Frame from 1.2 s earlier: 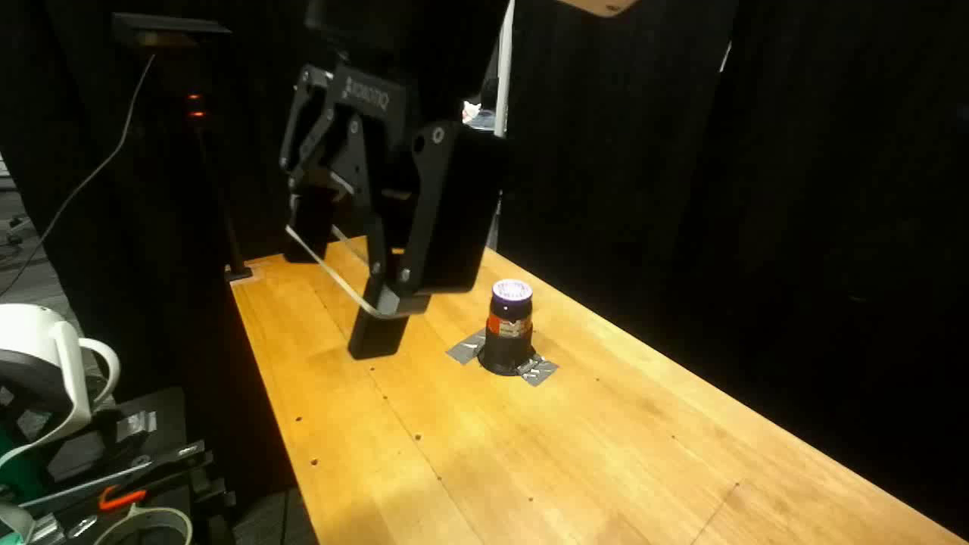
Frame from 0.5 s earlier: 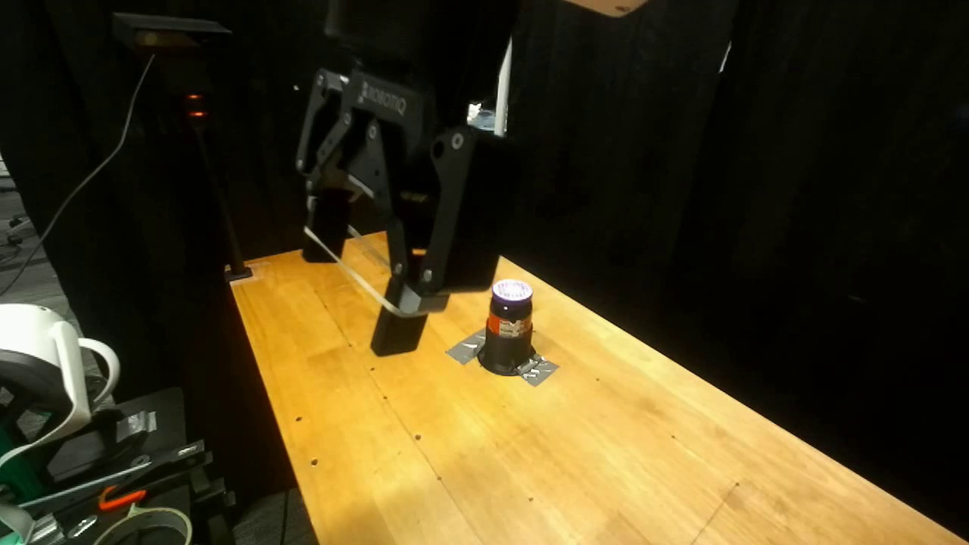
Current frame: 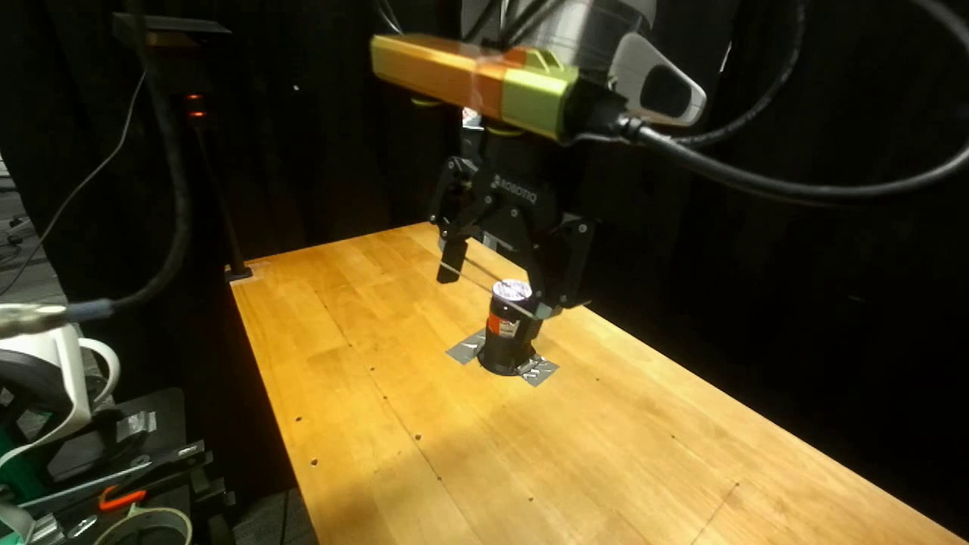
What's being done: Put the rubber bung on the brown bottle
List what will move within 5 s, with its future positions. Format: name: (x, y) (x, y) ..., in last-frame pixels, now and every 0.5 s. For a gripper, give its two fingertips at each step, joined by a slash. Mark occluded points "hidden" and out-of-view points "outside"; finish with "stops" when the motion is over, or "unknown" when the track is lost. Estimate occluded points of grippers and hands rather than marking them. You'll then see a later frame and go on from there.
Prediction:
white rubber band: (494, 280) (531, 287) (568, 294) (548, 289) (529, 287) (516, 297) (509, 302) (511, 312) (512, 319) stops
black robot gripper: (447, 280)/(522, 342) (491, 284)/(553, 334) (535, 288)/(584, 325) (521, 284)/(562, 319) (506, 284)/(541, 315) (494, 290)/(531, 321) (486, 296)/(527, 326) (485, 308)/(529, 337) (486, 315)/(530, 344) stops

